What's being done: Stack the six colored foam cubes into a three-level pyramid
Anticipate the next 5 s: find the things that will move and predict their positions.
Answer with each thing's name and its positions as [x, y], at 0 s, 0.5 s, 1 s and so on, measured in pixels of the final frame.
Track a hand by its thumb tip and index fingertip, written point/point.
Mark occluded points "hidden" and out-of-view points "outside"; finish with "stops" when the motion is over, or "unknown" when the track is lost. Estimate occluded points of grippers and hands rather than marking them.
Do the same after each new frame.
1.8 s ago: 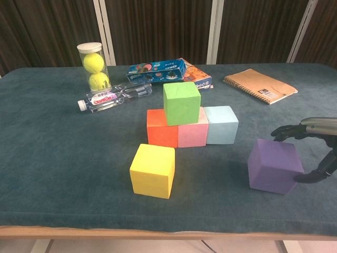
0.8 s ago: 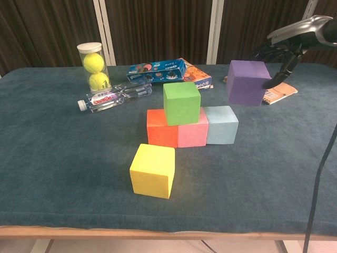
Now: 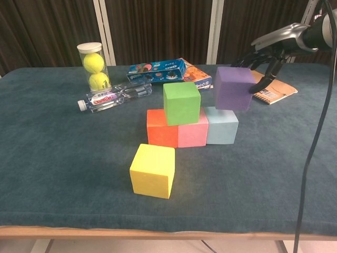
purple foam cube: [234, 89] [223, 95] [217, 100] [216, 98] [215, 98] [215, 98] [215, 98] [215, 98] [215, 97] [217, 94] [223, 94]
black and silver robot hand: [251, 91]/[232, 67] [239, 97]/[220, 73] [233, 102]/[214, 78] [231, 99]/[212, 77] [235, 94]/[216, 73] [244, 92]/[228, 67] [244, 98]/[231, 74] [234, 105]/[223, 79] [226, 106]/[220, 81] [227, 101]/[223, 76] [234, 101]/[228, 75]

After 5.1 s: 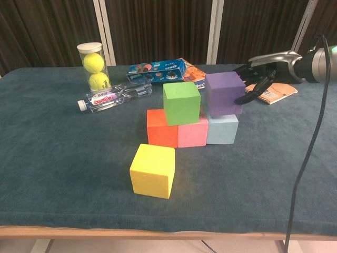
purple foam cube: [224, 94] [219, 98] [215, 101] [214, 101] stops
black and silver robot hand: [236, 102]/[229, 75] [231, 106]/[224, 79] [227, 109]/[220, 82] [225, 108]/[218, 82] [224, 109]/[216, 82] [222, 110]/[216, 83] [222, 109]/[215, 83] [224, 110]/[215, 82] [230, 109]/[217, 81] [237, 100]/[221, 78] [245, 91]/[232, 81]

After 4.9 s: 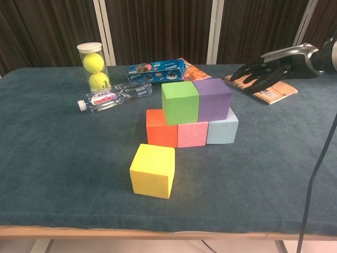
black and silver robot hand: [244, 91]/[231, 80] [248, 90]/[236, 85] [262, 90]/[251, 88] [252, 86]/[240, 88] [242, 91]/[232, 95] [234, 91]/[230, 97] [230, 91]/[228, 98] [230, 93]/[228, 100] [246, 94]/[235, 97] [287, 103]/[257, 87] [309, 119]/[269, 80]

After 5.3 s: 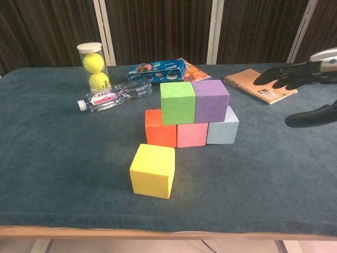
yellow foam cube: [153, 170] [153, 170] [153, 170] [153, 170] [153, 170] [153, 170] [153, 170] [153, 171] [153, 172] [160, 155] [173, 121]
black and silver robot hand: [286, 121]/[255, 83] [231, 152]/[209, 109] [203, 163]/[186, 119] [189, 168]/[176, 126] [179, 172]/[172, 131] [171, 175]/[168, 135] [163, 180]/[162, 140] [160, 182]/[161, 144] [163, 184]/[163, 149] [176, 168]/[165, 128] [192, 132]/[177, 91]

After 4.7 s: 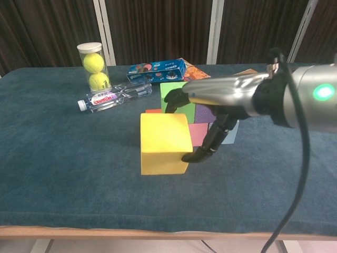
yellow foam cube: [165, 144] [179, 106] [188, 68] [195, 50] [206, 59] [208, 65] [204, 68] [202, 70] stops
black and silver robot hand: [183, 159]/[168, 115] [198, 115]/[183, 74] [207, 72]/[194, 36] [213, 52]/[203, 22] [224, 60]/[211, 33] [225, 65]/[211, 39] [221, 68]/[209, 42] [219, 69]/[207, 44] stops

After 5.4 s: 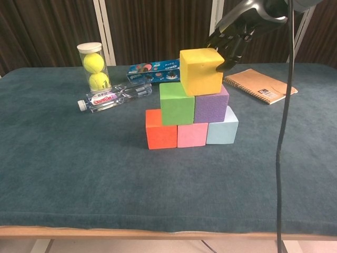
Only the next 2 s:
black and silver robot hand: [217, 69]/[206, 47] [218, 72]/[207, 48] [223, 64]/[209, 44] [299, 48]/[296, 30] outside

